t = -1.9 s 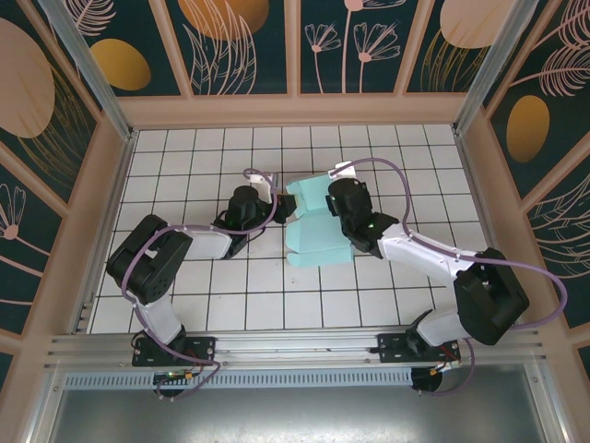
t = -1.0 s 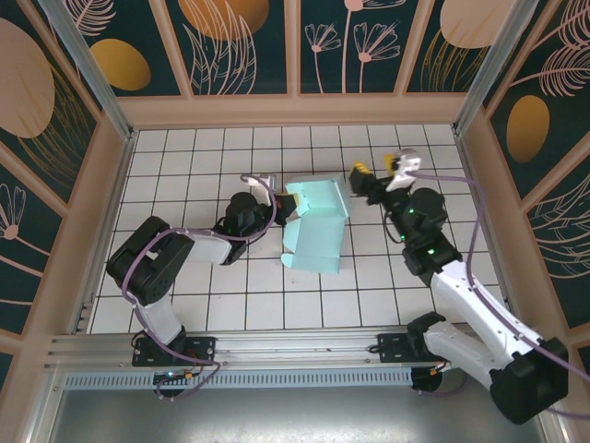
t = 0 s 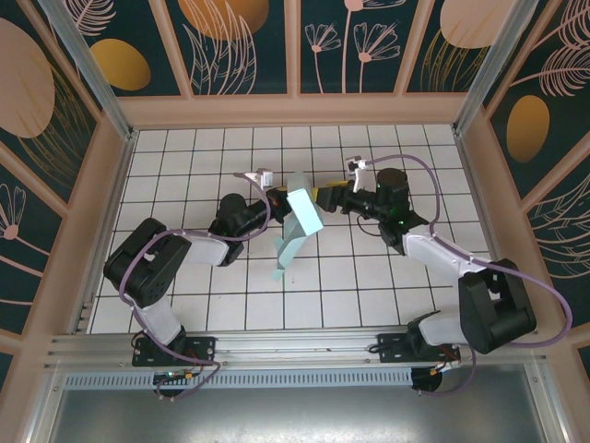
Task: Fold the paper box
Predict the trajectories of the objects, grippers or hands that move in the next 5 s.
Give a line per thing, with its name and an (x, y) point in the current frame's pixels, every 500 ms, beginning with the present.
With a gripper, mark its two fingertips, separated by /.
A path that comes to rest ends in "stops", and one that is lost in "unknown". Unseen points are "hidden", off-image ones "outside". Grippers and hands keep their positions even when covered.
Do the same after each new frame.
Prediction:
light turquoise paper box: (299, 221) (307, 221) (311, 220) (303, 217) (283, 219) (270, 241) (263, 252) (274, 240) (276, 238) (293, 231) (297, 229)
robot's left gripper: (301, 190)/(301, 190) (300, 190)/(300, 190) (297, 189)/(297, 189) (292, 187)/(292, 187) (267, 185)/(267, 185) (264, 219)/(266, 221) (261, 207)/(278, 218) (267, 213)/(280, 221) (269, 208)/(284, 216) (250, 170)/(280, 178) (228, 172)/(260, 174)
robot's right gripper: (313, 191)/(325, 187) (331, 181)/(344, 179) (338, 180)/(350, 179) (345, 177)/(359, 177) (357, 177)/(374, 179) (358, 182)/(375, 183) (353, 185)/(370, 185) (325, 194)/(342, 189) (306, 225)/(321, 218) (323, 221)/(339, 220) (332, 214)/(352, 208)

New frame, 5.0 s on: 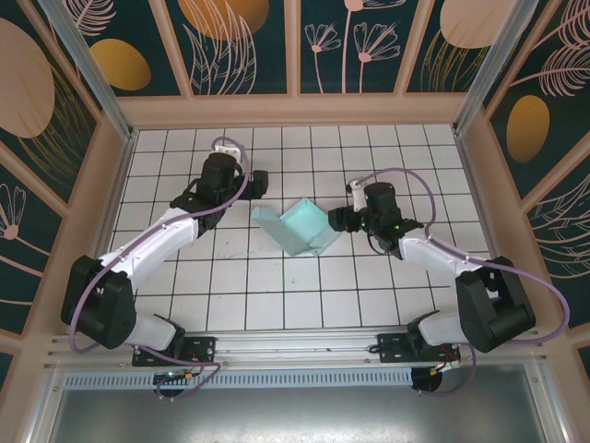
light turquoise paper box: (297, 229) (297, 229) (297, 229) (292, 226) (287, 223) (284, 219) (286, 209) (311, 188) (325, 177) (322, 180) (318, 183)
robot's left gripper: (228, 172)/(260, 174) (208, 182)/(241, 180) (193, 192)/(224, 187) (196, 194)/(227, 189) (204, 195)/(233, 189) (206, 199)/(235, 194) (206, 201)/(235, 196) (214, 203)/(241, 196) (269, 198)/(288, 193) (287, 199)/(298, 197) (290, 205)/(293, 205)
robot's right gripper: (332, 213)/(352, 207) (305, 209)/(312, 188) (293, 216)/(293, 199) (315, 207)/(316, 203) (318, 206)/(327, 194) (297, 209)/(300, 198) (306, 206)/(306, 206) (343, 194)/(343, 194) (348, 197)/(348, 197) (343, 201)/(343, 201) (341, 202)/(342, 202)

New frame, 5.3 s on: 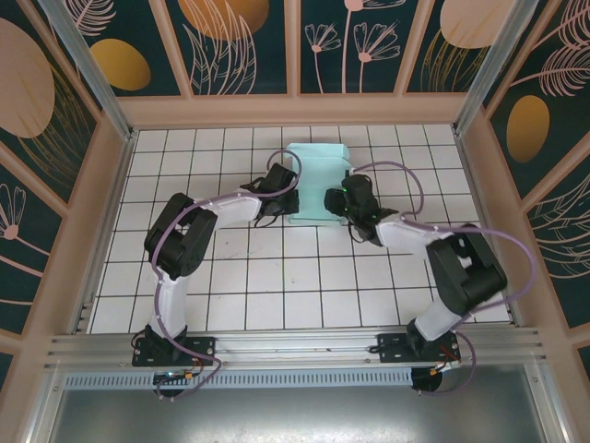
light turquoise paper box: (317, 183) (313, 181) (309, 180) (305, 178) (300, 172) (291, 170) (274, 184) (273, 190) (277, 189) (280, 188) (288, 185)
robot's left gripper: (290, 204)/(291, 204) (288, 199)/(289, 199) (304, 180)/(305, 180) (304, 177)/(304, 177) (298, 175)/(298, 175) (278, 183)/(278, 183) (254, 214)/(254, 213) (253, 219)/(254, 219) (256, 218)/(257, 217) (256, 217)/(257, 217) (259, 214)/(260, 214)
robot's right gripper: (332, 194)/(346, 197) (370, 184)/(384, 191) (341, 192)/(350, 193) (318, 196)/(324, 194) (309, 195)/(315, 194) (351, 186)/(364, 187) (327, 186)/(344, 186) (301, 201)/(312, 200) (306, 207)/(306, 207) (306, 207)/(307, 207) (310, 205)/(311, 205)

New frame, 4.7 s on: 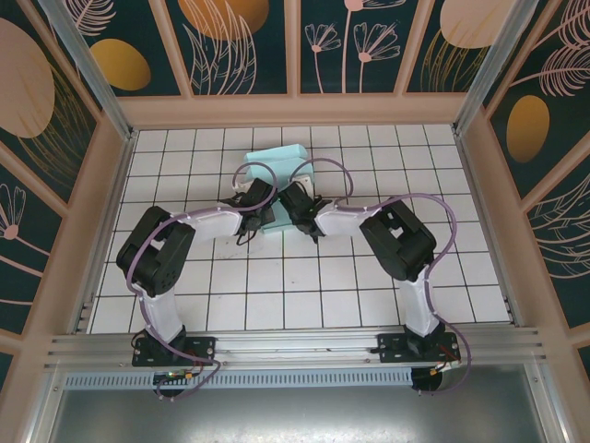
light turquoise paper box: (281, 186) (292, 185) (299, 182) (301, 181) (308, 184) (309, 184) stops
robot's left gripper: (258, 215)/(259, 215) (260, 217)/(266, 215) (243, 213)/(262, 206) (211, 219)/(233, 206) (219, 216)/(243, 206) (241, 210)/(266, 202) (279, 219)/(298, 213) (247, 194)/(274, 189) (244, 196)/(272, 194) stops
robot's right gripper: (308, 205)/(309, 205) (316, 205)/(317, 205) (328, 202)/(329, 202) (326, 198)/(327, 198) (318, 204)/(338, 198) (323, 191)/(345, 190) (341, 182)/(362, 183) (346, 157)/(364, 153) (335, 165)/(341, 161) (337, 168)/(338, 168) (339, 171)/(339, 171)

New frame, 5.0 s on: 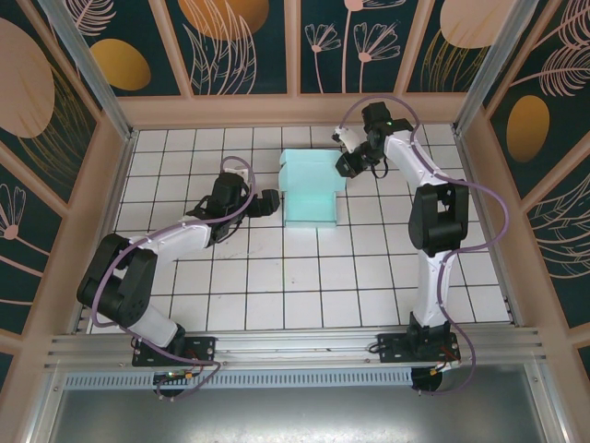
light turquoise paper box: (312, 186) (309, 191) (307, 195) (306, 195) (305, 195) (304, 195) (304, 195) (306, 194) (307, 194) (307, 199) (306, 209)
robot's left gripper: (246, 197)/(274, 196) (249, 192)/(275, 193) (261, 168)/(278, 174) (272, 184)/(281, 188) (272, 187)/(279, 190) (271, 184)/(275, 185) (273, 185)/(273, 185) (271, 186)/(271, 186) (282, 182)/(282, 182) (283, 181)/(283, 181) (283, 193)/(283, 193)
robot's right gripper: (338, 171)/(339, 171) (336, 175)/(336, 175) (335, 178)/(335, 178) (331, 177)/(331, 177) (332, 177)/(332, 177) (330, 178)/(330, 178) (330, 178)/(330, 178) (325, 176)/(325, 176) (336, 179)/(336, 179) (336, 185)/(336, 185) (334, 198)/(334, 198)

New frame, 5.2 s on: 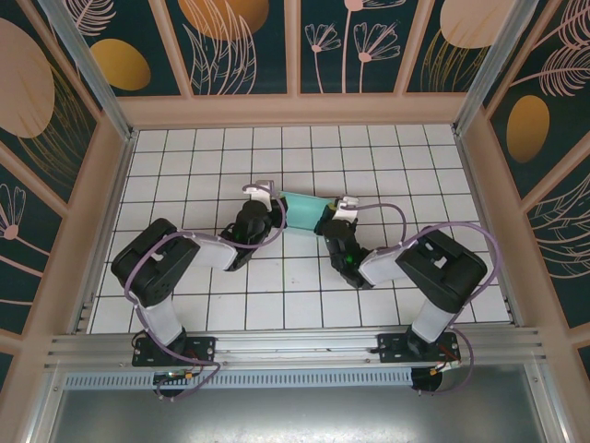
light turquoise paper box: (305, 213) (302, 214) (300, 213) (299, 212) (297, 211) (296, 213) (298, 215) (300, 216) (300, 216) (296, 219) (293, 221)
robot's left gripper: (282, 197)/(282, 197) (280, 202)/(280, 202) (271, 199)/(271, 199) (270, 198)/(270, 198) (271, 199)/(271, 199) (272, 201)/(272, 201) (271, 202)/(273, 202) (260, 208)/(279, 209) (245, 204)/(272, 206) (247, 177)/(275, 176) (264, 208)/(278, 207)
robot's right gripper: (333, 204)/(333, 204) (332, 208)/(332, 208) (327, 200)/(355, 200) (329, 156)/(354, 159) (308, 174)/(333, 175) (312, 189)/(336, 190) (311, 194)/(336, 194) (313, 201)/(337, 201) (311, 201)/(335, 201) (307, 211)/(332, 208) (310, 211)/(335, 209)

